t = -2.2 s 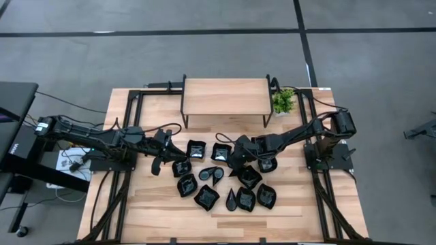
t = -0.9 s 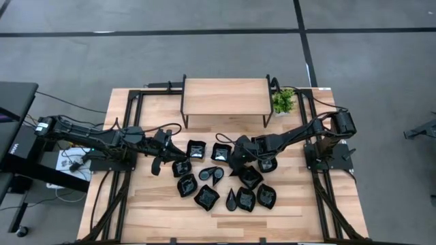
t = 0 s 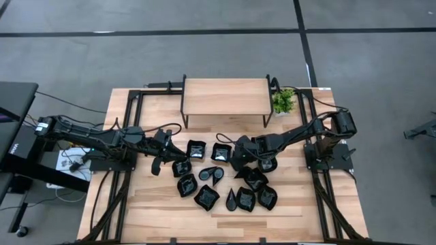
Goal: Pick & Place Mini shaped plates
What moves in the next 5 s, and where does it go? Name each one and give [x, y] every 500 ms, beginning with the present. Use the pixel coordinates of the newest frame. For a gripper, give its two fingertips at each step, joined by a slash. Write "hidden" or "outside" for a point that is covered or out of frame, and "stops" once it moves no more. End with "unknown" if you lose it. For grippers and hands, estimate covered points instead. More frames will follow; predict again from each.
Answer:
black teardrop dish: [236, 159] [237, 157] [239, 151] [241, 145] [244, 133] [248, 117] [252, 101] [254, 96] stops
robot's right gripper: [238, 159]/[238, 159] [241, 158]/[241, 158] [240, 155]/[240, 155] [242, 146]/[242, 146] [248, 120]/[248, 120] [258, 96]/[258, 96] [257, 96]/[257, 96] [258, 94]/[258, 94] [259, 94]/[259, 94] [259, 95]/[261, 94] [260, 90]/[263, 89]

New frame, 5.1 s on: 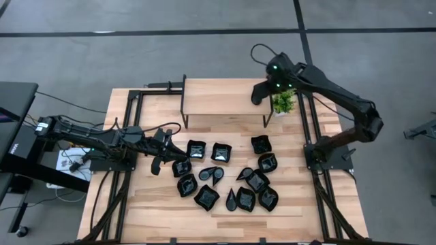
robot's left gripper: [186, 155]/[185, 157] [186, 155]/[185, 157] [186, 155]/[185, 157] [186, 155]/[185, 157] [193, 156]/[192, 158] [196, 166]/[196, 168] stops
robot's right gripper: [261, 89]/[263, 88] [259, 99]/[261, 97] [246, 141]/[247, 138] [251, 163]/[251, 160] [250, 166]/[250, 163] [245, 172]/[244, 169] [239, 171]/[238, 168] [240, 175]/[239, 172] [243, 173]/[242, 171] [247, 171]/[246, 169] [248, 172]/[247, 169]

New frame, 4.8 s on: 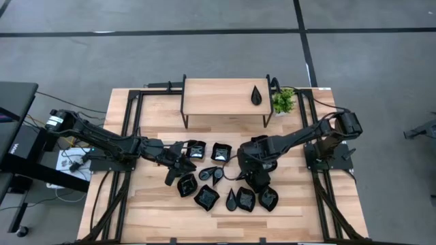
black square dish: [258, 181] [259, 184] [261, 187] stops
robot's right gripper: [248, 171]/[246, 168] [249, 176]/[248, 173] [251, 180]/[250, 178] [246, 176]/[245, 173] [241, 172]/[239, 169] [239, 171]/[238, 168] [240, 173]/[239, 170] [244, 172]/[243, 170] stops

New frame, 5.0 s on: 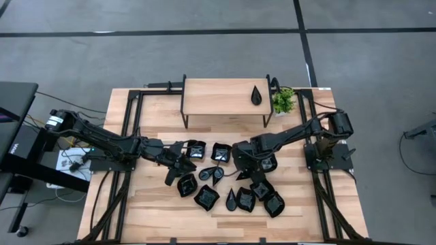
black teardrop dish: [245, 174] [245, 174] [245, 174] [244, 174] [241, 174] [240, 169] [240, 145] [251, 104] [256, 94] stops
robot's right gripper: [244, 170]/[242, 168] [246, 172]/[245, 169] [244, 171]/[243, 169] [244, 170]/[244, 170] [242, 169]/[242, 169] [242, 165]/[242, 165] [242, 141]/[242, 141] [256, 102]/[256, 102] [261, 95]/[261, 95] stops

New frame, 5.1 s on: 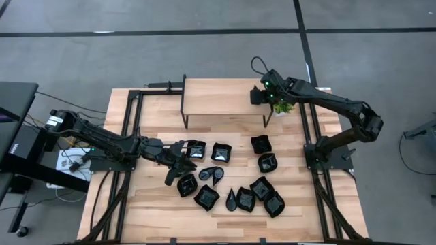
robot's right gripper: [261, 98]/[262, 98] [259, 93]/[262, 93] [254, 115]/[255, 113] [236, 166]/[237, 163] [229, 192]/[230, 190] [231, 195]/[232, 192] [231, 196]/[234, 188] [231, 194]/[233, 187] [231, 197]/[233, 191] [232, 196]/[233, 193] [233, 197]/[233, 196]

